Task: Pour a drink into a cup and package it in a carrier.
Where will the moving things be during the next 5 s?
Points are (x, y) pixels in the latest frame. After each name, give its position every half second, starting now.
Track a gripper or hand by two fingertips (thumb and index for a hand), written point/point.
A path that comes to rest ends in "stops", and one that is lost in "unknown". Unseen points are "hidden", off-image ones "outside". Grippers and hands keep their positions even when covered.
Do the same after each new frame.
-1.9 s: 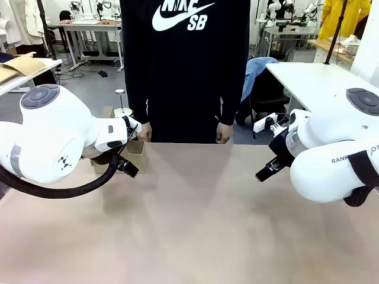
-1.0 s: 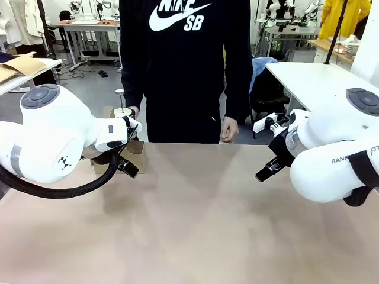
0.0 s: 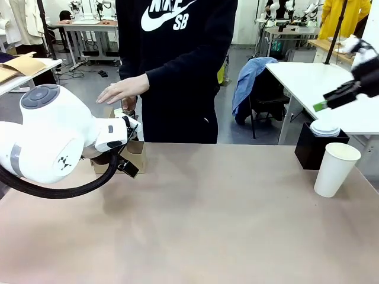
glass French press: (126, 130) (126, 130) (126, 130) (126, 130) (126, 130) (126, 130) (126, 130) (126, 130) (126, 130) (127, 128) (132, 91)
hand on the right: (111, 85)/(97, 101) (111, 85)/(97, 102) (111, 86)/(97, 104) (111, 88)/(97, 108) (111, 89)/(97, 110) (111, 91)/(98, 114) (111, 94)/(100, 117) (112, 97)/(104, 118) (112, 100)/(107, 115) (117, 91)/(111, 105) (126, 59)/(115, 64)
robot's right gripper: (323, 99)/(313, 108) (326, 105)/(318, 115) (363, 103)/(362, 111) (369, 137)/(374, 149) (360, 153)/(367, 168) (358, 153)/(366, 168) (352, 156)/(360, 171) (340, 156)/(347, 171) (328, 159)/(335, 174) (320, 163)/(328, 177) (320, 163)/(328, 177)

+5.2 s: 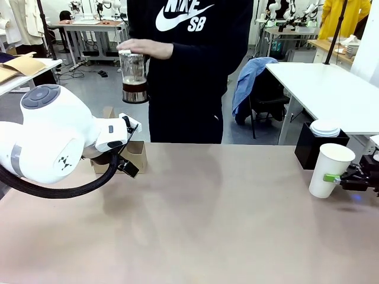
white paper cup: (330, 170) (330, 169) (325, 159) (303, 138) (249, 132) (232, 135) stops
glass French press: (134, 76) (141, 68) (143, 69) (144, 78) (161, 78) (190, 87) (205, 96) (204, 98) (204, 98) stops
hand on the left: outside outside outside (134, 55)/(130, 70) (153, 55)/(149, 71) (184, 61)/(180, 77) (203, 72)/(198, 83) (210, 72)/(206, 84) (215, 73)/(210, 85) (218, 74)/(214, 84) (221, 73)/(216, 84)
hand on the right: (129, 46)/(117, 48) (139, 39)/(128, 38) (144, 38)/(133, 37) (145, 46)/(135, 47) (164, 47)/(157, 48) (188, 53)/(196, 61) (207, 63)/(222, 72) (215, 77)/(228, 86) (218, 79)/(232, 91) (222, 81)/(234, 93) (224, 81)/(236, 93)
robot's right gripper: (317, 164)/(323, 176) (315, 164)/(321, 175) (319, 156)/(321, 166) (296, 128)/(291, 135) (236, 127)/(228, 134) (226, 129)/(218, 137) stops

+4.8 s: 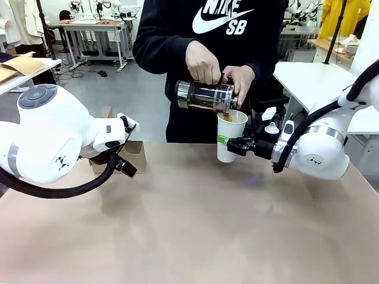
glass French press: (207, 96) (207, 97) (208, 102) (187, 107) (159, 113) (143, 121) (127, 128) (124, 130) stops
white plastic lid: hidden hidden hidden hidden hidden hidden hidden hidden hidden (329, 96) (262, 97)
hand on the left: (221, 73)/(216, 83) (221, 73)/(216, 84) (213, 76)/(207, 88) (184, 81)/(178, 95) (158, 92)/(152, 105) (149, 109)/(145, 120) (141, 126)/(138, 134) (153, 137)/(149, 142) (183, 130)/(184, 135) (209, 125)/(209, 140) (215, 124)/(219, 152)
hand on the right: (224, 81)/(236, 93) (224, 81)/(236, 93) (216, 76)/(227, 85) (189, 76)/(191, 80) (169, 82)/(162, 85) (172, 89)/(168, 95) (175, 96)/(173, 105) (221, 105)/(226, 113) (279, 113)/(291, 117) (310, 106)/(328, 106) (253, 93)/(262, 97)

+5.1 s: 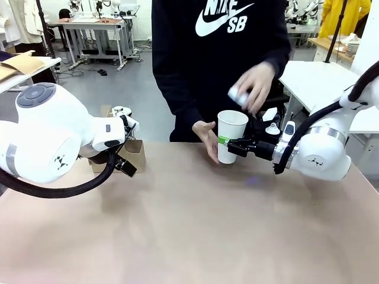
white paper cup: (231, 136) (231, 136) (231, 137) (231, 137) (231, 137) (231, 136) (236, 126) (255, 92) (268, 73) stops
glass French press: (124, 130) (124, 130) (124, 130) (124, 130) (124, 130) (125, 129) (140, 123) (196, 111) (233, 108) hidden hidden
white plastic lid: (240, 98) (234, 113) (233, 120) (233, 118) (233, 118) (234, 117) (239, 105) (259, 64) (274, 38) stops
hand on the left: (215, 124)/(221, 154) (218, 123)/(221, 153) (219, 124)/(221, 154) (184, 132)/(182, 143) (148, 135)/(145, 140) (123, 109)/(117, 113) (144, 106)/(139, 111) (190, 93)/(190, 105) (236, 84)/(236, 92) (255, 61)/(256, 69) (258, 50)/(259, 58)
hand on the right: (232, 91)/(238, 97) (220, 106)/(224, 119) (217, 115)/(219, 128) outside outside outside outside outside outside outside outside
robot's right gripper: (226, 131)/(218, 139) (226, 131)/(218, 139) (226, 132)/(218, 140) (226, 131)/(218, 139) (226, 131)/(218, 139) (226, 131)/(218, 139) (230, 120)/(222, 129) (249, 83)/(241, 93) (258, 65)/(252, 74) stops

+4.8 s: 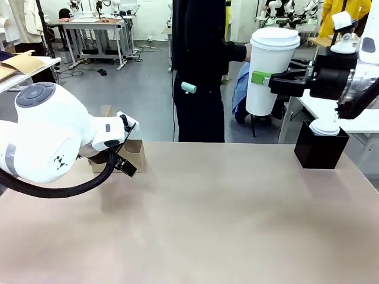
brown cardboard cup carrier: (117, 152) (117, 152) (117, 152) (117, 152) (117, 152) (117, 152) (117, 153) (116, 153) (115, 153) (116, 152) (128, 153)
small white lidded cup: hidden hidden hidden (99, 143) (99, 143) (100, 142) (100, 142) (100, 141) (100, 141) (100, 140) (111, 141)
robot's left gripper: (136, 176)/(116, 162) (136, 176)/(116, 162) (135, 175)/(116, 162) (126, 146)/(102, 136) (123, 115)/(96, 110) (124, 117)/(98, 115) (124, 117)/(100, 115) (119, 120)/(108, 120) (114, 122)/(113, 122) (114, 122)/(114, 122) (120, 114)/(119, 114)

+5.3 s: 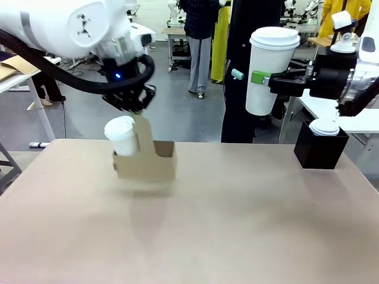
white paper cup: (269, 73) (269, 73) (269, 73) (269, 73) (269, 73) (261, 84) (240, 110) (227, 124) (225, 131) (218, 145) (211, 160)
white plastic lid: (275, 38) (275, 38) (275, 38) (275, 38) (275, 38) (265, 51) (242, 80) (229, 98) (226, 104) (220, 119) (213, 134)
brown cardboard cup carrier: (144, 156) (170, 188) (184, 206) stops
small white lidded cup: (126, 144) (151, 176) (165, 193) stops
hand on the left: outside outside outside outside outside outside (225, 98)/(222, 102) (203, 101)/(200, 104) (185, 104)/(182, 107) (186, 109)/(182, 112) (186, 114)/(183, 116)
hand on the right: outside outside outside outside outside outside outside (246, 93)/(248, 97) (240, 98)/(243, 102) (244, 107)/(247, 111) (247, 115)/(251, 119)
robot's left gripper: (141, 119)/(141, 119) (172, 153)/(171, 153) (188, 172)/(187, 172) (189, 172)/(189, 172) (206, 167)/(171, 169) (201, 153)/(166, 152) (157, 132)/(128, 124) (133, 139)/(113, 124) (122, 148)/(109, 133) (73, 157)/(70, 140) (66, 159)/(65, 141)
robot's right gripper: (257, 67)/(251, 76) (257, 67)/(251, 76) (257, 67)/(251, 76) (257, 67)/(251, 76) (257, 67)/(251, 76) (252, 77)/(247, 87) (226, 105)/(227, 117) (215, 118)/(217, 131) (214, 120)/(216, 134) (204, 142)/(210, 156) (197, 153)/(204, 169)

